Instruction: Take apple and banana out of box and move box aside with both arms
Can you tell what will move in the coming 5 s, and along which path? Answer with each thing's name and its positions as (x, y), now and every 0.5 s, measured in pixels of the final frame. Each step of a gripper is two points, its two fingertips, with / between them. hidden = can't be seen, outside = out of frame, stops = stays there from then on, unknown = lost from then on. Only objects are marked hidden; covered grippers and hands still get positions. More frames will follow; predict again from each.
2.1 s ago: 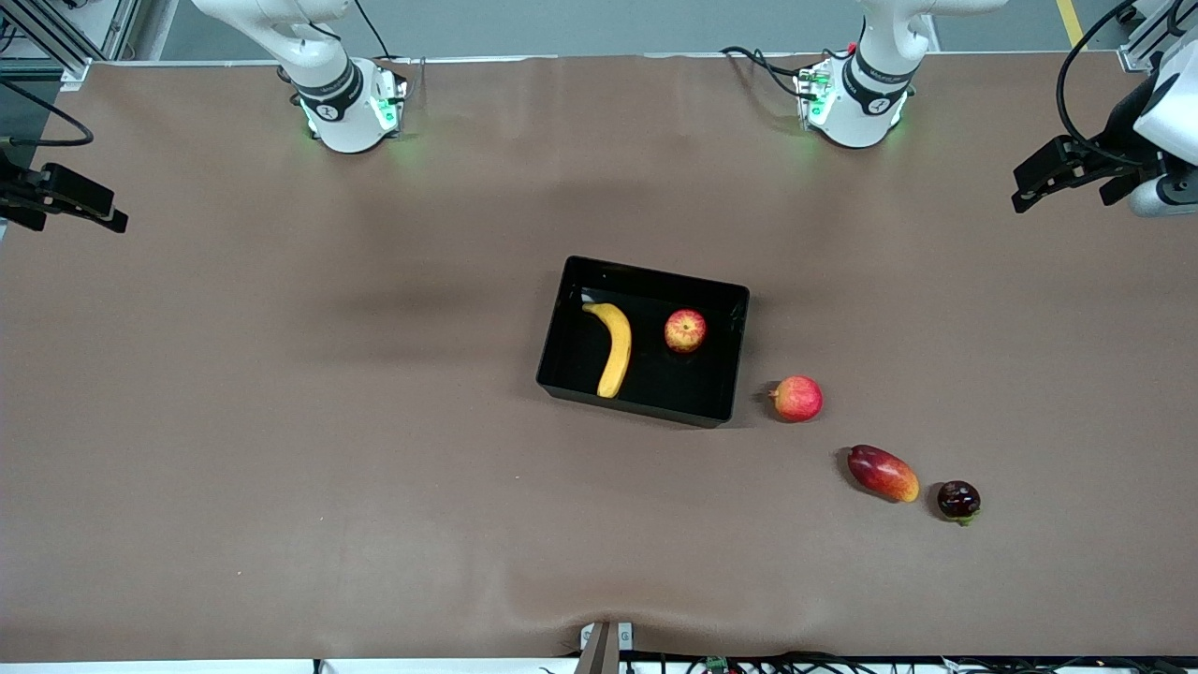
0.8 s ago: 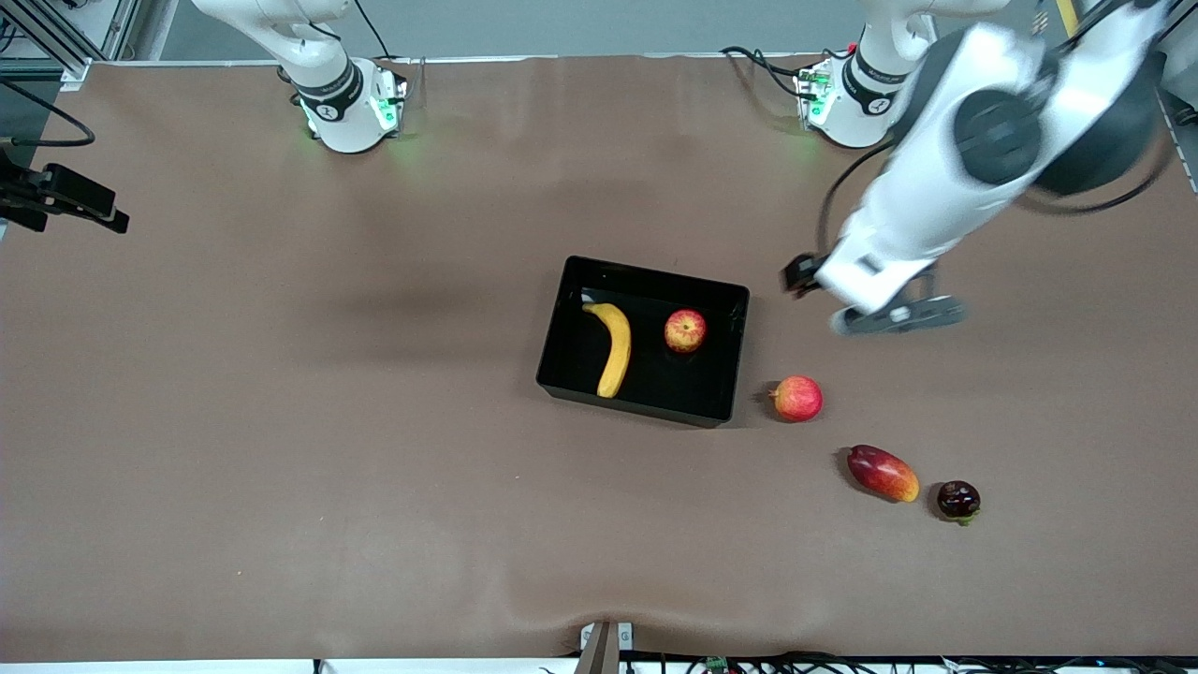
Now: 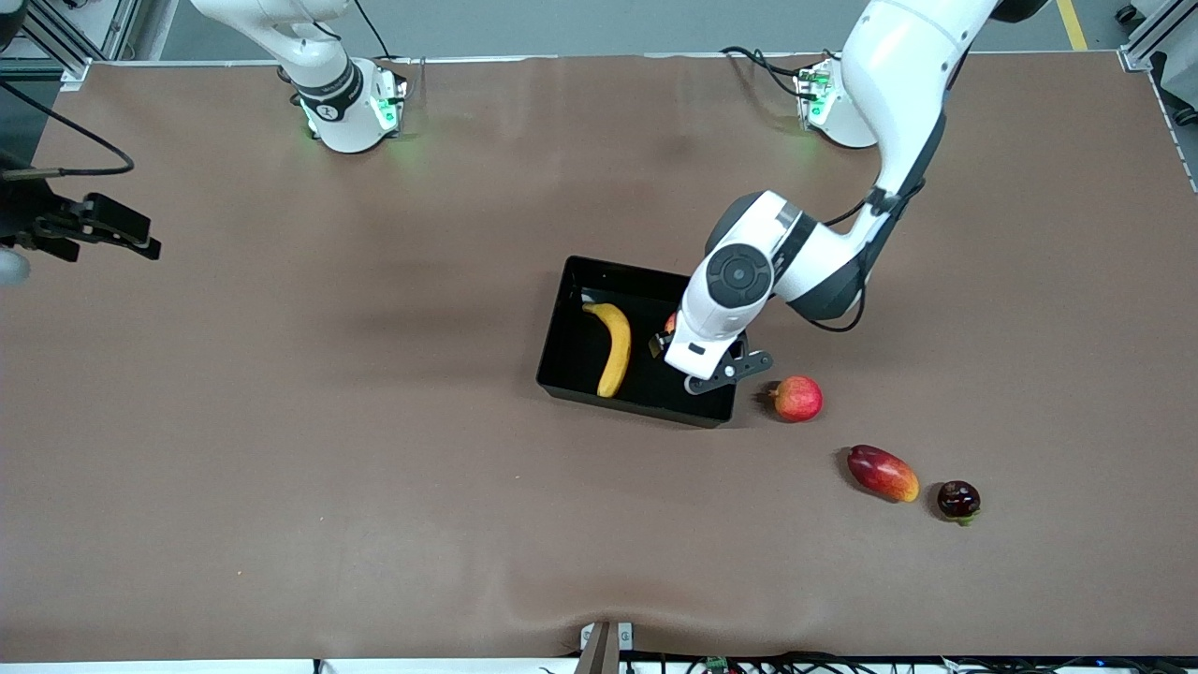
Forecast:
red-yellow apple: (685, 330) (685, 330) hidden hidden (806, 356) (905, 375) (936, 391) (943, 403) stops
robot's left gripper: (667, 350)/(715, 333) (666, 344)/(712, 327) (666, 336)/(701, 324) (678, 355)/(716, 342) (796, 364)/(841, 352) (892, 377)/(936, 367) (921, 398)/(960, 388) (930, 409)/(969, 400) (876, 399)/(929, 387) (734, 355)/(790, 349) (628, 336)/(681, 334)
robot's right gripper: (82, 255)/(157, 253) (113, 270)/(186, 266) (147, 291)/(219, 289) (184, 306)/(254, 310) (234, 320)/(301, 324) (287, 329)/(351, 330) (326, 329)/(387, 326) (337, 327)/(396, 321) stops

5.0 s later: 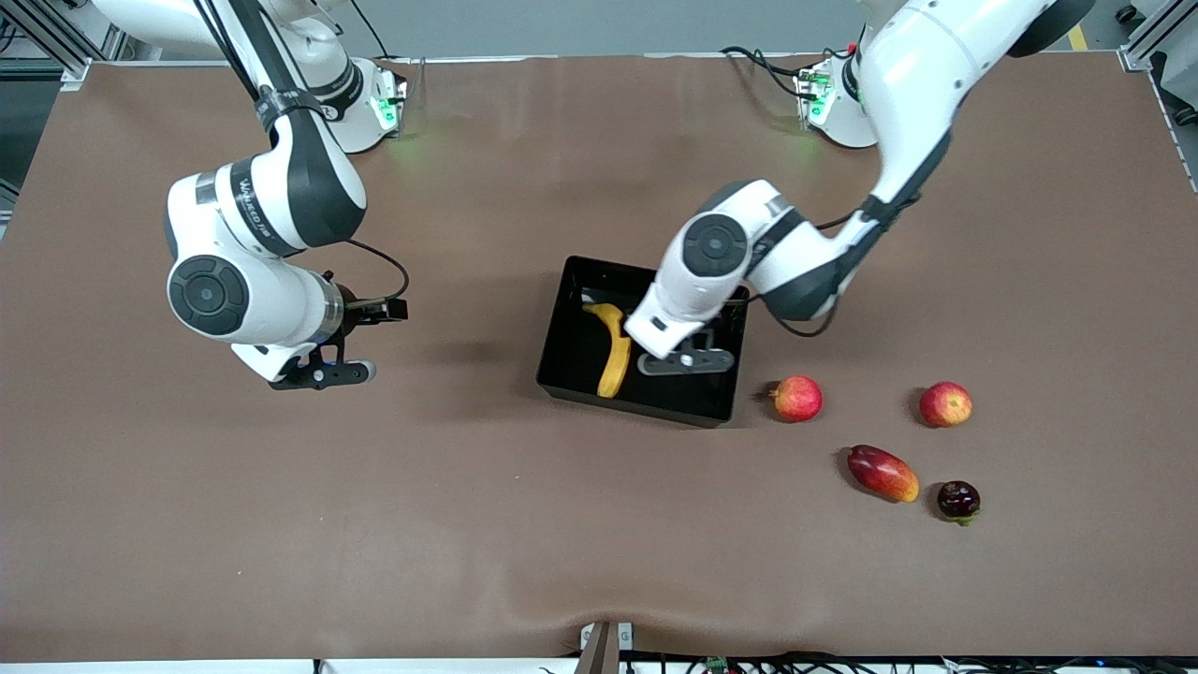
yellow banana: (612, 346) (612, 346) (612, 346) (625, 356) (643, 369) (674, 380) (763, 377) (853, 375) (880, 379) (871, 387) (870, 388)
black plastic box: (644, 341) (644, 341) (644, 341) (645, 346) (646, 353) (648, 359) (648, 359) (648, 359) (650, 359) (653, 359) (619, 371)
robot's left gripper: (635, 337)/(687, 335) (594, 332)/(644, 335) (590, 333)/(637, 336) (599, 337)/(623, 339) (607, 356)/(627, 357) (668, 372)/(693, 370) (819, 389)/(846, 388) (896, 374)/(919, 376) (871, 373)/(892, 380) (869, 386)/(902, 399) (926, 379)/(992, 391)
robot's right gripper: (338, 319)/(396, 314) (339, 320)/(396, 314) (339, 320)/(397, 314) (339, 319)/(397, 314) (338, 320)/(396, 314) (346, 333)/(403, 328) (403, 349)/(458, 340) (485, 363)/(537, 355) (533, 368)/(580, 362) (557, 365)/(565, 364) (542, 371)/(544, 371)

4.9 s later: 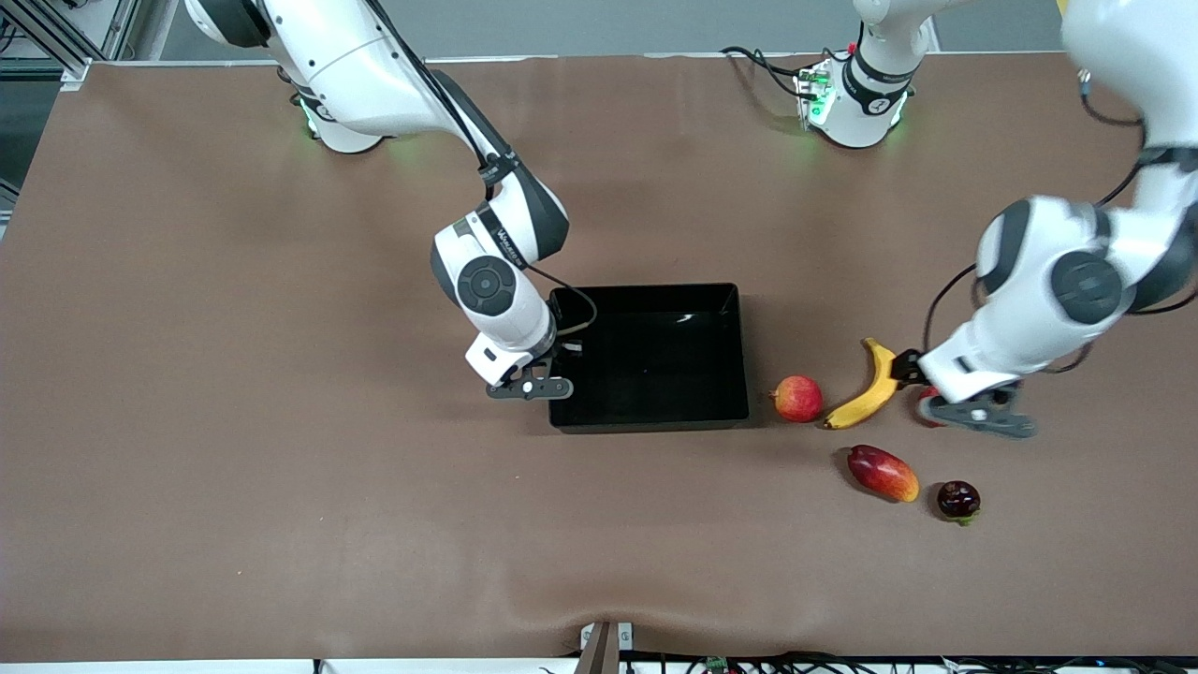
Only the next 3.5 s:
black plastic box: (650, 358) (516, 414) (314, 412) (272, 403) (275, 414) stops
robot's left gripper: (904, 386)/(965, 399) (992, 358)/(1069, 365) (1016, 323)/(1094, 314) (1020, 310)/(1098, 298) (1036, 262)/(1121, 248) (1032, 239)/(1115, 225) stops
robot's right gripper: (553, 365)/(555, 365) (419, 411)/(421, 411) (225, 415)/(227, 415) (181, 408)/(183, 408) (161, 421)/(185, 422) (137, 429)/(190, 428) (185, 381)/(242, 381) (124, 320)/(191, 317)

